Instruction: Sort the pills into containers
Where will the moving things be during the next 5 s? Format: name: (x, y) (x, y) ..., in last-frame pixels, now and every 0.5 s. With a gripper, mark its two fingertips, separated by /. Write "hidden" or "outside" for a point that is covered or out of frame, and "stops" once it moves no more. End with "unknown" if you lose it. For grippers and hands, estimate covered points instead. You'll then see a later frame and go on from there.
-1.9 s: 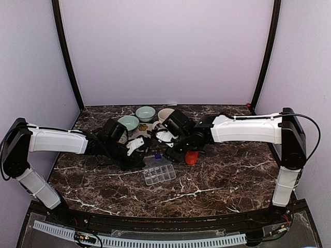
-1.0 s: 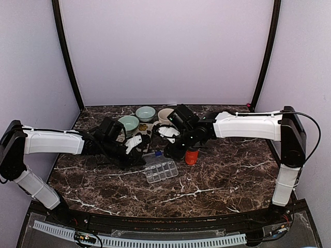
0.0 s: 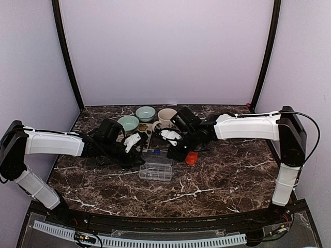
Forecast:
robot's left gripper: (141, 157)/(144, 163) (135, 155)/(140, 162) (131, 152)/(137, 158) (132, 153)/(138, 159) (133, 155)/(139, 160) (132, 154)/(139, 159) (132, 150)/(139, 155) (135, 135)/(145, 142) (128, 129)/(143, 135) (124, 131)/(140, 137) (122, 132)/(137, 138)
robot's right gripper: (169, 156)/(170, 155) (171, 155)/(172, 154) (171, 153)/(171, 152) (170, 156)/(171, 155) (166, 159)/(173, 151) (166, 155)/(174, 147) (164, 149)/(173, 140) (167, 120)/(185, 109) (186, 99)/(205, 93) (192, 110)/(213, 103) (200, 120)/(221, 115)

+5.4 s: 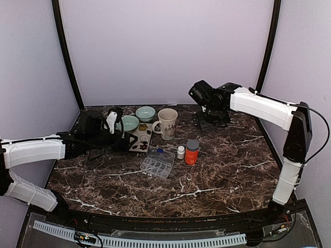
orange pill bottle with grey cap: (192, 152) (192, 152) (192, 152) (192, 152) (192, 152) (192, 152) (193, 150) (196, 145) (189, 134) (175, 124) (167, 121)
robot's left gripper: (122, 133)/(137, 138) (123, 136)/(138, 141) (123, 136)/(138, 141) (123, 136)/(138, 141) (122, 138)/(138, 143) (122, 137)/(137, 143) (122, 138)/(137, 142) (133, 139)/(147, 142) (145, 131)/(154, 132) (152, 129)/(155, 126) (156, 126)/(154, 120)
robot's right gripper: (200, 126)/(220, 120) (189, 130)/(210, 125) (183, 139)/(203, 133) (183, 145)/(202, 139) (184, 150)/(201, 144) (185, 151)/(199, 146) (188, 151)/(197, 147) (193, 146)/(203, 143) (185, 130)/(196, 129) (173, 117)/(182, 118) (166, 112)/(174, 114)

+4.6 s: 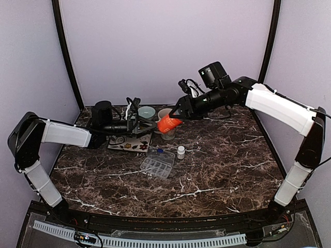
orange pill bottle with grey cap: (171, 122) (166, 121) (161, 119) (158, 119) (157, 119) (155, 118) (154, 119) (153, 121) (152, 122) stops
robot's left gripper: (154, 129)/(155, 125) (156, 125)/(154, 119) (156, 122)/(152, 116) (155, 124)/(150, 118) (154, 125)/(149, 119) (154, 124)/(151, 120) (153, 124)/(149, 121) (152, 126)/(149, 123) (151, 128)/(148, 125) stops
robot's right gripper: (171, 115)/(179, 117) (165, 112)/(173, 114) (162, 112)/(169, 115) (160, 112)/(166, 115) (158, 112)/(164, 116) (158, 111)/(163, 115) (158, 112)/(163, 116) (158, 113)/(164, 118) (159, 113)/(166, 118) stops

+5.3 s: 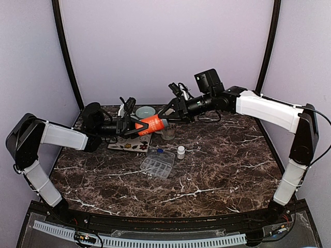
orange pill bottle with grey cap: (152, 125) (152, 124) (153, 117) (151, 116) (149, 115) (150, 117) (151, 119) (152, 119) (152, 118) stops
robot's left gripper: (149, 129)/(147, 126) (149, 128)/(146, 125) (151, 122)/(147, 118) (150, 122)/(146, 117) (149, 121)/(144, 117) (149, 121)/(144, 117) (149, 124)/(146, 122) (148, 125)/(146, 124) (148, 121)/(147, 121) stops
robot's right gripper: (160, 116)/(166, 120) (160, 116)/(165, 119) (163, 111)/(167, 110) (161, 112)/(166, 108) (158, 115)/(167, 107) (160, 113)/(170, 105) (166, 100)/(176, 104) (163, 106)/(173, 116) (162, 107)/(171, 118) (161, 111)/(168, 121) (161, 112)/(167, 120)

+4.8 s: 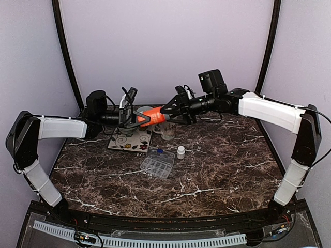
robot's left gripper: (150, 120)/(149, 120) (151, 120)/(148, 118) (152, 119)/(148, 115) (150, 120)/(147, 116) (150, 119)/(146, 115) (150, 116)/(147, 114) (150, 116)/(148, 114) (149, 115)/(147, 114) (149, 116)/(147, 114) (149, 116)/(147, 114) (151, 115)/(147, 112)
robot's right gripper: (161, 112)/(167, 120) (162, 113)/(167, 117) (165, 114)/(169, 112) (164, 118)/(172, 113) (166, 118)/(175, 114) (169, 104)/(178, 110) (165, 105)/(173, 115) (162, 103)/(170, 114) (160, 102)/(166, 111) (160, 104)/(165, 111) (164, 104)/(167, 106)

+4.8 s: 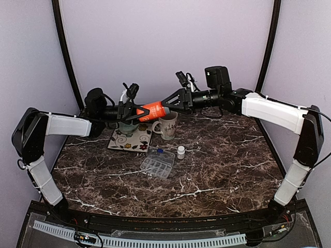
orange pill bottle with grey cap: (153, 111) (153, 110) (153, 110) (155, 109) (155, 109) (156, 110) (158, 110) (159, 108) (159, 104) stops
robot's left gripper: (151, 115)/(147, 112) (151, 116)/(147, 111) (151, 115)/(146, 111) (153, 115)/(149, 111) (152, 114)/(150, 111) (154, 115)/(152, 113) (155, 115)/(154, 114) (155, 115)/(154, 113) (157, 110)/(154, 107) stops
robot's right gripper: (163, 104)/(167, 107) (163, 106)/(167, 104) (162, 107)/(169, 104) (166, 104)/(174, 102) (169, 101)/(178, 109) (167, 98)/(176, 110) (166, 102)/(172, 112) (166, 103)/(171, 109) (169, 98)/(173, 99) (169, 96)/(172, 95) (168, 96)/(173, 95)

